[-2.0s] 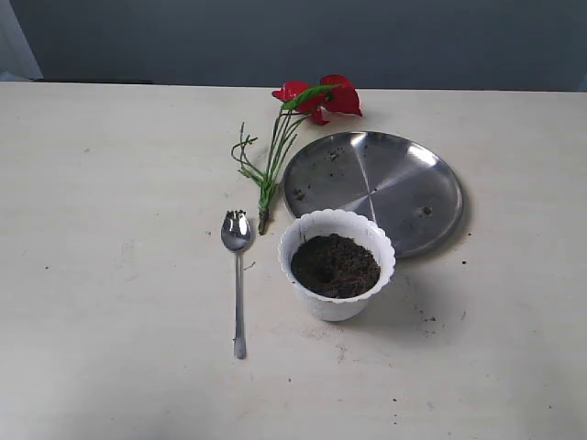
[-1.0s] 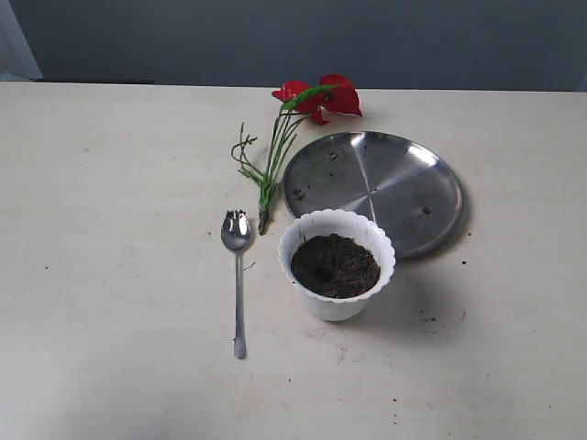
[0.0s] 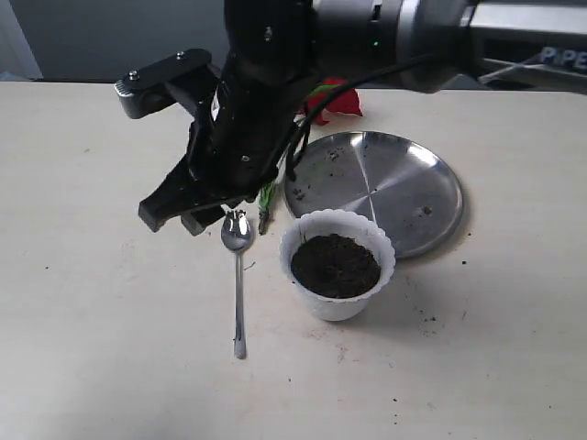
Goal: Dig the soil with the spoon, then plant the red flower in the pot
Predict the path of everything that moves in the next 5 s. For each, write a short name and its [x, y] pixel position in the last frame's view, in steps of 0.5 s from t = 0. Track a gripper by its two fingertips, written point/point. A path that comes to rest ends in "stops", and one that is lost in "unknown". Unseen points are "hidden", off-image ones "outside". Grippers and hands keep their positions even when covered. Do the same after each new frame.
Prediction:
metal spoon: [238, 282] [238, 282] [238, 282] [238, 282] [238, 282] [237, 283] [232, 283] [235, 242] [288, 140] [396, 136] [457, 168]
robot's right gripper: [190, 227]/[227, 201] [213, 278]/[251, 256] [217, 287]/[253, 266] [216, 283]/[254, 262] [212, 264]/[250, 244] [220, 281]/[256, 258] [230, 283]/[233, 281] [204, 228]/[207, 227] [290, 74]/[292, 71] [370, 161]/[371, 158] [456, 168]/[454, 164]

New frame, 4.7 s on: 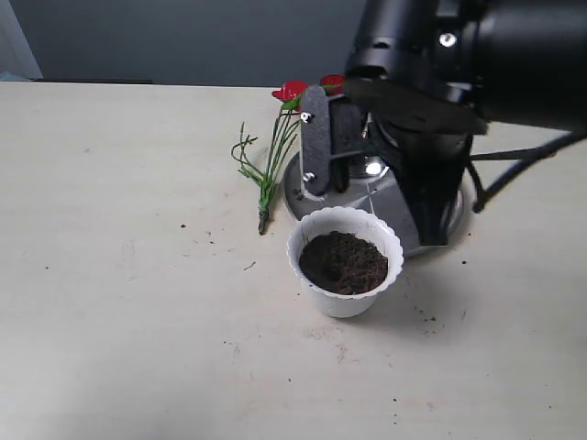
metal spoon: [453, 160] [459, 172] [432, 192] [388, 186] [389, 162] [382, 195] [400, 176] [394, 197] [384, 171] [388, 157] [393, 143]
robot's right gripper: [428, 164]/[427, 160] [446, 153]/[444, 150] [416, 188]/[413, 185] [377, 208]/[374, 206] [385, 186]/[383, 184] [375, 205]/[373, 203] [403, 168]/[401, 166] [382, 218]/[380, 216] [380, 173]/[378, 171] [409, 130]/[411, 127] [386, 139]/[389, 137]

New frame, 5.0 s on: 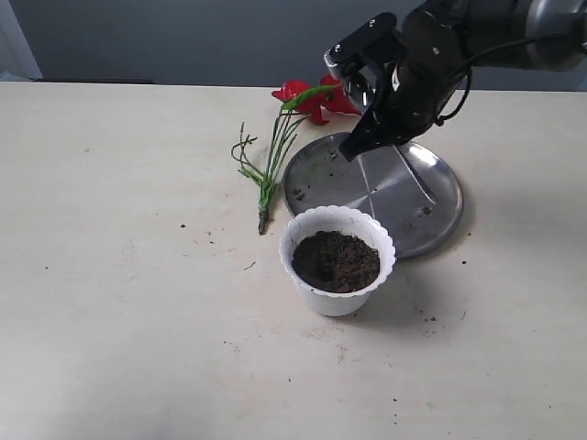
metal spoon: [393, 143] [382, 173] [375, 197] stops
red flower with green stems: [293, 147] [293, 147] [293, 147] [293, 147] [294, 147] [295, 147] [296, 150] [285, 143] [255, 119] [200, 32] [267, 41]
robot's right gripper: [386, 139]/[389, 137] [378, 187]/[379, 185] [369, 196]/[383, 184] [317, 97]/[350, 85] [270, 101]/[304, 103] [267, 121]/[298, 126] [272, 136]/[301, 140] [282, 137]/[286, 137] [234, 98]/[238, 99] [185, 1]/[190, 1] outside

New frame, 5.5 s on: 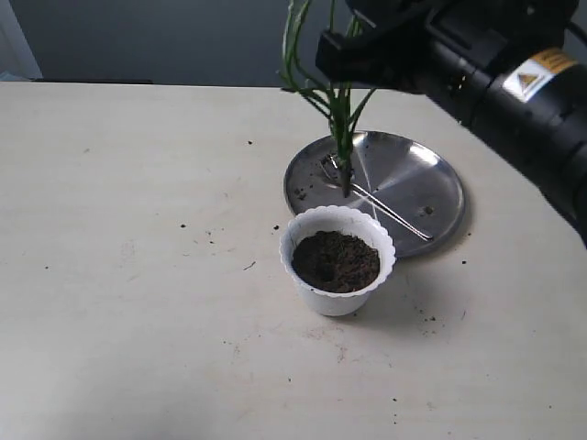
red flower with green stems: [335, 50] [318, 69] [328, 95] [338, 118] [353, 132] [353, 136] [352, 136] [358, 135] [367, 135] stops
robot's right gripper: outside [313, 39]/[319, 38] [321, 89]/[326, 88] [326, 120]/[331, 119] [356, 160]/[361, 159] [337, 179]/[341, 178] [343, 190]/[346, 189] [347, 196]/[351, 196] [371, 195]/[374, 194] [383, 207]/[386, 207] [389, 208]/[391, 208]

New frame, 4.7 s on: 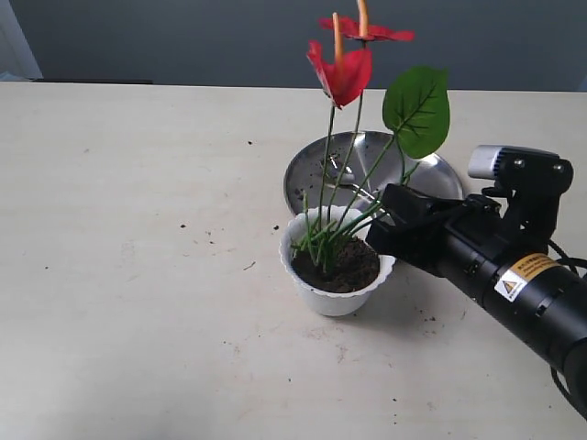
robot's right gripper: [386, 207]/[388, 207] [389, 208]/[391, 208] [390, 211]/[392, 211] [400, 214]/[402, 214] [389, 265]/[409, 266] [485, 197]/[486, 197] [560, 202]/[560, 202] [576, 192]/[576, 192] outside outside outside

